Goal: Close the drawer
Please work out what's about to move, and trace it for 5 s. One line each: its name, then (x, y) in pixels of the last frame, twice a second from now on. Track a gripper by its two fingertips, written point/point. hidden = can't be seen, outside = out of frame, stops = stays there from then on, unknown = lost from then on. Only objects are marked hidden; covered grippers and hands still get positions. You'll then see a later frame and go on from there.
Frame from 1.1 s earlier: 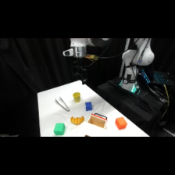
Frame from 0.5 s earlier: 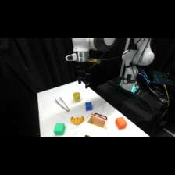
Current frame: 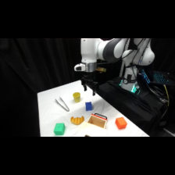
wooden drawer with red front and black handle: (97, 122) (97, 122) (97, 122) (97, 122) (97, 124) (97, 126) (96, 129) (94, 132) (93, 134) stops
black robot gripper: (85, 91)/(94, 95) (91, 100)/(101, 104) (95, 107)/(106, 112) (96, 111)/(106, 116) (94, 114)/(106, 119) (93, 118)/(105, 123) (92, 121)/(104, 126) (90, 124)/(103, 130) (88, 127)/(101, 132) (85, 121)/(98, 127) (84, 113)/(97, 119)

